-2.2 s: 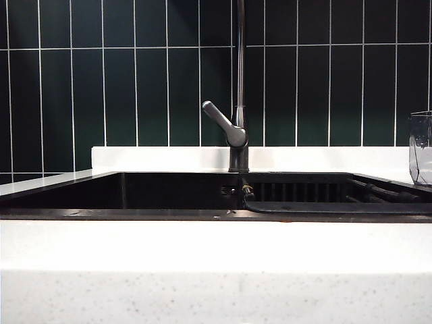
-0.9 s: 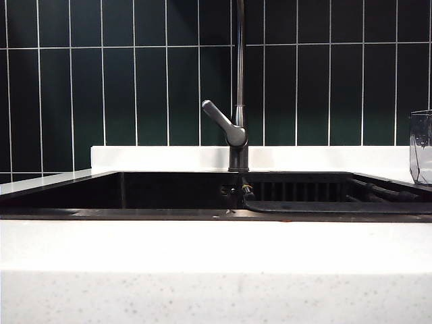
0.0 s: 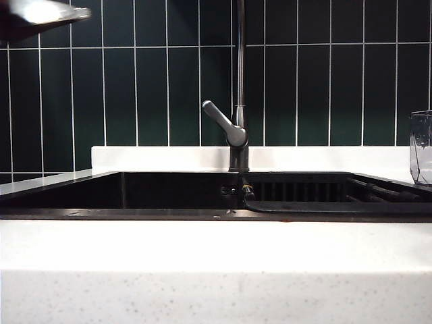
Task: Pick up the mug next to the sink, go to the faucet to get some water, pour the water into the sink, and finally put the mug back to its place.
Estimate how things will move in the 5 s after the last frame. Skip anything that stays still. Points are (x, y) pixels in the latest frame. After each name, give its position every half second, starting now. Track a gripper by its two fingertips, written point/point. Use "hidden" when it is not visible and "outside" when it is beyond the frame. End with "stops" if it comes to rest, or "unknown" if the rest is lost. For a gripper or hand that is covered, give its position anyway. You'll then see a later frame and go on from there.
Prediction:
clear glass mug: (424, 148) (424, 148) (424, 148) (424, 148) (424, 148) (424, 148) (424, 148) (426, 148) (429, 148) (421, 110) (372, 69)
robot's left gripper: (86, 8)/outside (120, 46)/(125, 32) (123, 50)/(128, 38) (123, 51)/(129, 39) (123, 51)/(129, 40) (123, 50)/(129, 39) (123, 50)/(129, 39) (123, 50)/(129, 39) (123, 50)/(129, 39) (124, 59)/(130, 47) (143, 93)/(149, 85)
robot's right gripper: outside outside outside outside outside outside outside outside outside outside (379, 91)/(380, 92)

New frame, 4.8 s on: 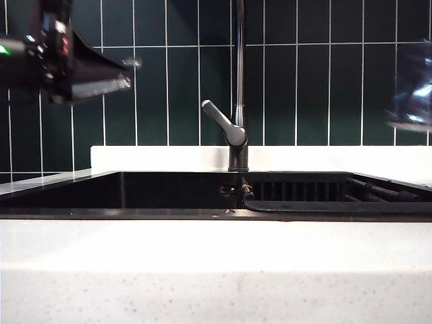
clear glass mug: (416, 86) (325, 51) (265, 38) (235, 25) (231, 25) (231, 28) stops
robot's left gripper: (131, 82)/(137, 72) (160, 105)/(164, 98) (181, 116)/(184, 110) (201, 117)/(205, 112) (208, 117)/(213, 114) (213, 114)/(221, 109) (222, 97)/(229, 92) (224, 106)/(229, 100) (225, 106)/(227, 100) (225, 106)/(226, 100) (221, 110)/(227, 104)
robot's right gripper: outside (330, 78)/(331, 78) (273, 66)/(274, 67) (245, 49)/(245, 50) (238, 49)/(239, 50) (238, 53)/(239, 54) (238, 54)/(239, 54) (238, 55)/(239, 55) (237, 55)/(238, 55) (237, 49)/(237, 50) (237, 50)/(237, 51)

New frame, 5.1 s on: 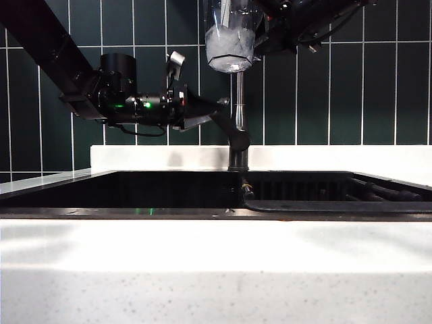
clear glass mug: (230, 30) (230, 31) (229, 32) (230, 34) (230, 35) (230, 36) (230, 36) (232, 39) (255, 60) (309, 88) (323, 95)
robot's left gripper: (221, 112)/(227, 106) (221, 116)/(227, 111) (215, 119)/(226, 115) (213, 118)/(224, 113) (205, 121)/(212, 115) (189, 122)/(190, 116) (183, 118)/(184, 118) (163, 115)/(164, 115) (135, 68)/(136, 68) (101, 17)/(103, 16) outside
robot's right gripper: (237, 50)/(237, 51) (237, 51)/(237, 52) (237, 53)/(237, 54) (237, 53)/(237, 54) (237, 54)/(237, 54) (237, 57)/(238, 57) (237, 57)/(237, 57) (237, 57)/(238, 58) (256, 66)/(257, 66) (319, 78)/(320, 78) (322, 84)/(323, 84)

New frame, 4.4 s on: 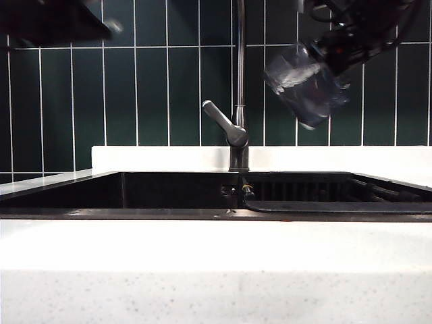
clear glass mug: (307, 86) (321, 94) (336, 101) (350, 101) (343, 93) (344, 92) (349, 51) (391, 46) (419, 90) (418, 132) (420, 134)
robot's left gripper: (107, 27)/(109, 27) outside (78, 23)/(80, 22) (73, 12)/(75, 11) (75, 6)/(78, 5) outside outside outside outside outside outside
robot's right gripper: (315, 80)/(316, 80) (320, 84)/(321, 83) (320, 84)/(320, 83) (328, 80)/(328, 79) (308, 75)/(308, 74) (313, 70)/(312, 70) (335, 38)/(335, 38) (410, 64)/(411, 64) outside outside outside

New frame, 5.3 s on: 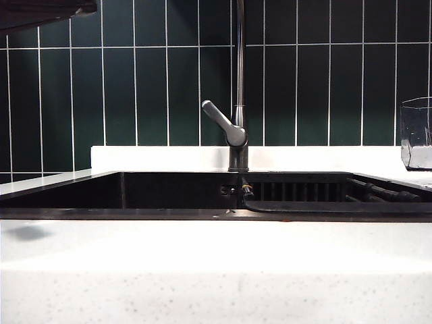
clear glass mug: (421, 134) (419, 141) (418, 145) (418, 147) stops
robot's left gripper: outside outside outside outside outside (96, 4)/(98, 2) (100, 7)/(102, 5) (99, 8)/(101, 6) (94, 21)/(96, 20) (71, 37)/(73, 36) (72, 55)/(73, 54)

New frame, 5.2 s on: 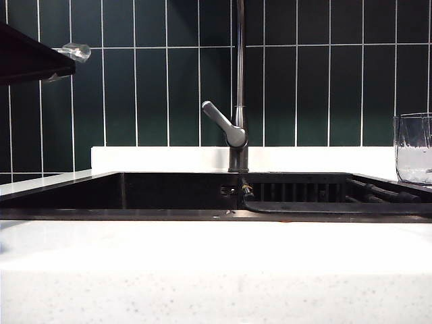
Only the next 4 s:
robot's left gripper: (72, 55)/(74, 55) (73, 69)/(75, 68) (68, 68)/(70, 68) outside outside outside stops

